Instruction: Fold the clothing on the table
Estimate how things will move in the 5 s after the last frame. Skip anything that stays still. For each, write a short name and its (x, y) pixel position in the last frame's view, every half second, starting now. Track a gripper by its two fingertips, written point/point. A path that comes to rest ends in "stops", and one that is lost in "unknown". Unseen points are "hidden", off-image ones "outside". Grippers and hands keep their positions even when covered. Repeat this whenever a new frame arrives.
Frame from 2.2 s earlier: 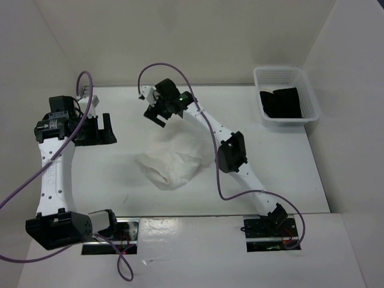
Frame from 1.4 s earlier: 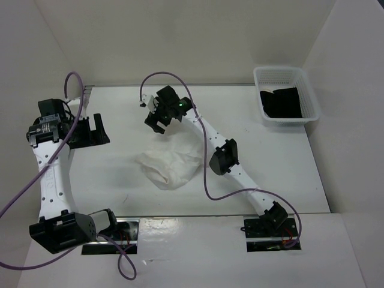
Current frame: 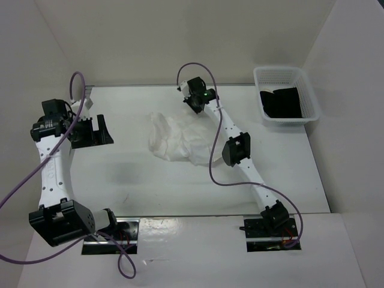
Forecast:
white pleated skirt: (187, 136) (188, 135) (188, 135) (188, 135) (188, 135) (188, 135) (192, 137) (202, 141) (206, 143) (204, 144) (200, 150)
robot's left gripper: (94, 144)/(113, 141) (119, 121)/(137, 122) (146, 114)/(163, 114) (147, 111)/(163, 110) (149, 115)/(162, 115) (155, 117)/(159, 117) (162, 126)/(162, 126) (171, 137)/(171, 137) (174, 145)/(174, 145) (165, 140)/(165, 140) (162, 139)/(162, 139)
robot's right gripper: (196, 110)/(196, 110) (190, 94)/(203, 81) (237, 92)/(255, 81) (244, 96)/(262, 85) (244, 96)/(262, 85) (245, 97)/(263, 86) (233, 102)/(249, 93) (209, 115)/(222, 108) (207, 120)/(220, 112) (213, 123)/(227, 115) (206, 139)/(218, 127)

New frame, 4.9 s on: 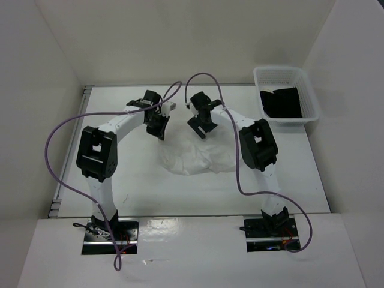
white pleated skirt: (200, 148) (202, 158) (190, 167) (189, 166) (189, 166) (189, 166) (189, 166) (188, 152) (187, 130) (175, 124) (180, 170)
robot's left gripper: (163, 139)/(163, 139) (161, 136)/(161, 136) (159, 134)/(159, 134) (159, 135)/(159, 135) (159, 137)/(159, 137) (159, 137)/(159, 137) (159, 137)/(159, 137) (159, 137)/(159, 137) (150, 114)/(150, 114) (135, 104)/(135, 104) (131, 130)/(131, 130)
robot's right gripper: (205, 136)/(217, 125) (218, 154)/(230, 141) (205, 148)/(217, 134) (211, 138)/(223, 128) (204, 135)/(215, 126) (208, 134)/(215, 128) (206, 134)/(213, 129) (206, 138)/(206, 138) (213, 109)/(213, 109) (221, 103)/(221, 103) (231, 125)/(231, 125)

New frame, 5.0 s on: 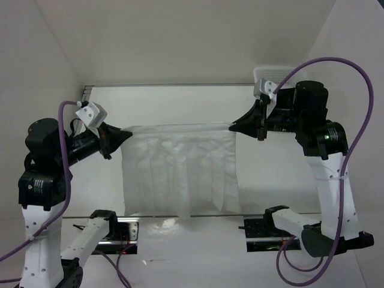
white pleated skirt: (180, 170) (180, 166) (179, 158) (184, 146) (184, 146) (184, 147) (185, 148) (185, 149) (192, 156) (195, 160) (196, 161)
robot's left gripper: (131, 130)/(131, 130) (146, 132)/(146, 132) (150, 118)/(151, 118) (128, 103)/(145, 105) (88, 127)/(109, 125) (84, 140)/(106, 137) (85, 142)/(107, 139) (85, 143)/(107, 140) (86, 143)/(108, 140) (87, 143)/(108, 140) (112, 127)/(129, 128)
robot's right gripper: (231, 125)/(231, 125) (219, 129)/(219, 129) (212, 120)/(212, 120) (213, 105)/(226, 97) (177, 141)/(190, 129) (172, 139)/(188, 131) (173, 140)/(189, 134) (177, 146)/(192, 138) (187, 157)/(199, 145) (187, 163)/(198, 149) (204, 119)/(219, 108)

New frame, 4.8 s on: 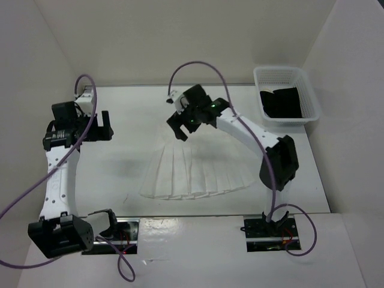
white pleated skirt: (196, 161) (196, 161) (196, 161) (196, 161) (196, 162) (196, 163) (197, 164) (198, 164) (198, 165) (196, 163) (192, 138)
robot's left gripper: (92, 132)/(113, 132) (139, 128)/(151, 129) (158, 131)/(165, 132) (157, 128)/(165, 129) (161, 130)/(162, 130) (162, 132)/(162, 132) (161, 133)/(162, 133) (164, 133)/(164, 133) (164, 133)/(164, 133) (164, 126)/(164, 126) (166, 104)/(166, 104)
robot's right gripper: (178, 137)/(190, 123) (229, 132)/(244, 125) (232, 131)/(247, 125) (232, 131)/(248, 125) (230, 131)/(245, 125) (219, 128)/(231, 125) (223, 123)/(234, 120) (221, 122)/(230, 119) (219, 124)/(222, 123) (221, 125)/(221, 125) (227, 104)/(227, 104)

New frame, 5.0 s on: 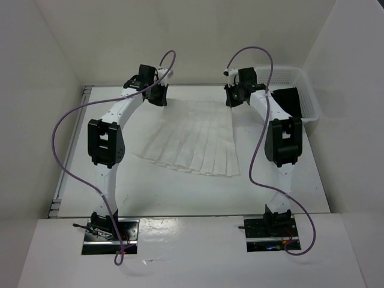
white pleated skirt: (192, 138) (185, 148) (196, 157) (200, 160) (200, 164) (200, 165) (200, 165) (200, 166) (201, 167) (203, 173) (193, 157)
robot's left gripper: (166, 105)/(166, 105) (150, 110)/(150, 110) (145, 129)/(145, 129) (138, 136)/(138, 136) (129, 135)/(131, 136) (149, 137)/(156, 141) (170, 122)/(175, 127) (173, 122)/(178, 127) (179, 119)/(183, 123) (193, 130)/(194, 130) (181, 115)/(181, 115)
robot's right gripper: (227, 104)/(227, 104) (219, 119)/(219, 119) (225, 132)/(225, 132) (226, 136)/(226, 136) (221, 148)/(221, 148) (221, 149)/(221, 149) (221, 150)/(221, 150) (223, 150)/(223, 150) (223, 149)/(223, 149) (224, 149)/(224, 149) (227, 146)/(227, 146)

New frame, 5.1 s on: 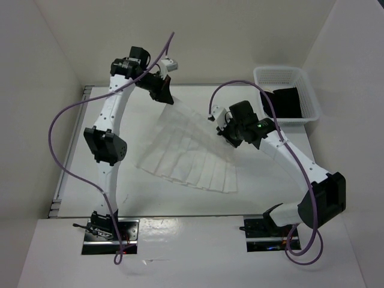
white pleated skirt: (188, 150) (194, 156) (189, 156) (184, 156) (178, 155) (177, 156) (175, 159) (170, 167) (166, 173) (161, 176) (164, 184)
robot's left gripper: (174, 103)/(174, 103) (163, 129)/(163, 129) (153, 132)/(153, 132) (152, 130)/(152, 130) (154, 113)/(154, 113) (157, 107)/(157, 107) (154, 117)/(154, 117) (150, 122)/(150, 122) (143, 128)/(143, 128) (137, 136)/(139, 137) (114, 132)/(131, 139)
robot's right gripper: (228, 139)/(228, 139) (229, 128)/(229, 128) (217, 136)/(217, 136) (208, 150)/(208, 150) (212, 142)/(212, 142) (211, 138)/(211, 138) (202, 143)/(202, 143) (194, 159)/(194, 159) (187, 173)/(187, 173) (184, 185)/(184, 185) (183, 206)/(179, 192)

